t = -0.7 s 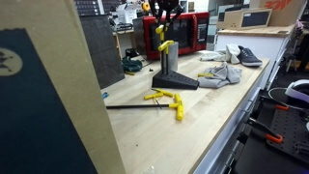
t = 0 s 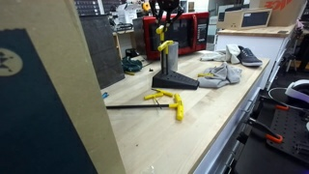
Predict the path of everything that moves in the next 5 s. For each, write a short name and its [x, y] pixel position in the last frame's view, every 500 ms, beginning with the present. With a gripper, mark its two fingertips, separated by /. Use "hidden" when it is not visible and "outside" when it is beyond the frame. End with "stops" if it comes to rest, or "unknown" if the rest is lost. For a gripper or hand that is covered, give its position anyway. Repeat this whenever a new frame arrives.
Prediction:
yellow T-handle hex key: [162, 41] [164, 44] [167, 48] [167, 49] [167, 49] [167, 49] [167, 49] [167, 49] [166, 49] [165, 49] [162, 49]
gripper: [163, 31]/[158, 29] [165, 32]/[160, 31] [169, 35]/[164, 34] [174, 33]/[159, 27] [175, 29]/[156, 22] [198, 19]/[177, 17] [200, 22]/[193, 22] [182, 37]/[182, 37] [175, 43]/[175, 43] [167, 42]/[167, 42] [164, 42]/[164, 42]

